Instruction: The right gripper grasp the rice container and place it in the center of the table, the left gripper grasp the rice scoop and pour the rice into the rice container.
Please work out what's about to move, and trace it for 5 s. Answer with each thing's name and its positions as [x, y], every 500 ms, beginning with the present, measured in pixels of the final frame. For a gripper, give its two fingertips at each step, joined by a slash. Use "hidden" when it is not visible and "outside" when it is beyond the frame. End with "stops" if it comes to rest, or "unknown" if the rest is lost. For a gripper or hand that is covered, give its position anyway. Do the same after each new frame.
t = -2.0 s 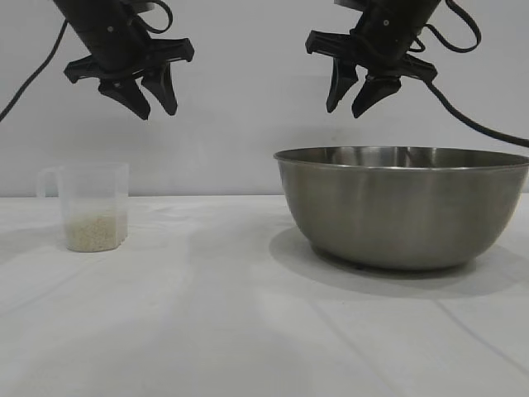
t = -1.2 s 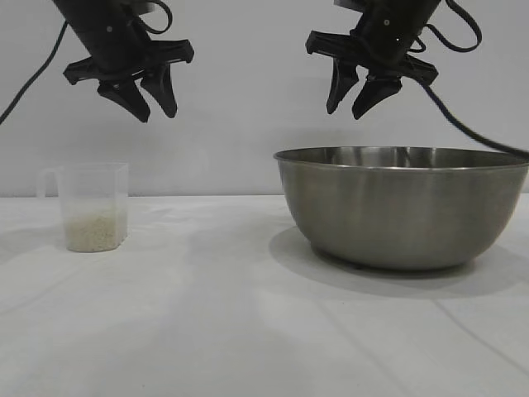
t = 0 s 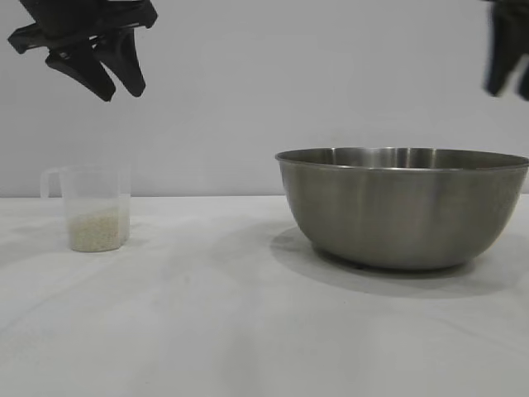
stainless steel bowl: [402, 206] [402, 206] [402, 206] [346, 216] [330, 221] [317, 222] [303, 223] stops
left gripper: [107, 100]/[137, 96] [107, 97]/[137, 93] [108, 97]/[138, 93] [104, 95]/[134, 91] [45, 96]/[70, 74] [18, 139]/[31, 85] [22, 185]/[35, 152] [54, 210]/[47, 193] [66, 223]/[52, 211] [47, 217]/[34, 206] [71, 200]/[57, 192]
right gripper: [492, 93]/[525, 99] [515, 127]/[527, 131] [507, 173]/[527, 177] [446, 189]/[468, 190] [430, 192]/[452, 193] [418, 159]/[443, 161] [409, 105]/[436, 110] outside outside outside outside

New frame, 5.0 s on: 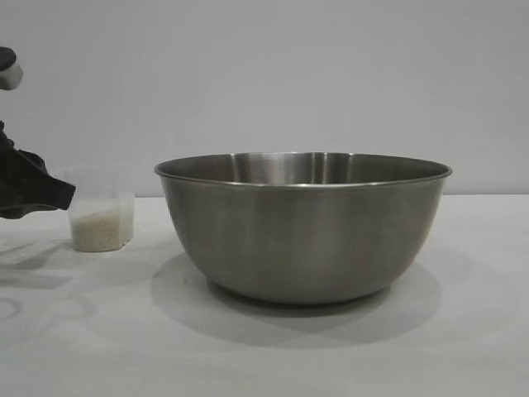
clear plastic rice scoop cup: [98, 207] [98, 208] [100, 208] [105, 206] [126, 182] [197, 104] [233, 76] [247, 76] [257, 78] [256, 62] [191, 59]
left gripper: [70, 198]/[57, 190] [75, 216]/[61, 206] [80, 209]/[66, 200] [91, 196]/[78, 189] [117, 155]/[110, 149] [197, 55]/[201, 48] [243, 20]/[252, 12] [269, 21]/[280, 13] [289, 24]/[300, 16] [269, 10]/[277, 5] [190, 16]/[190, 8]

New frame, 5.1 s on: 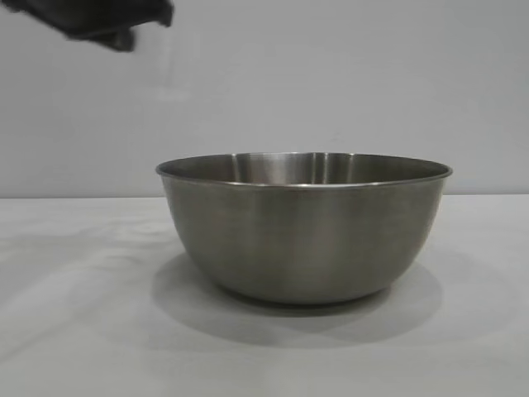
clear plastic rice scoop cup: [172, 60] [80, 156] [79, 177] [78, 198] [78, 214] stops
left gripper: [168, 19]/[165, 10] [74, 119]/[68, 110] [54, 130]/[48, 119] [33, 141]/[28, 128] [18, 149]/[13, 135] outside outside outside outside outside outside

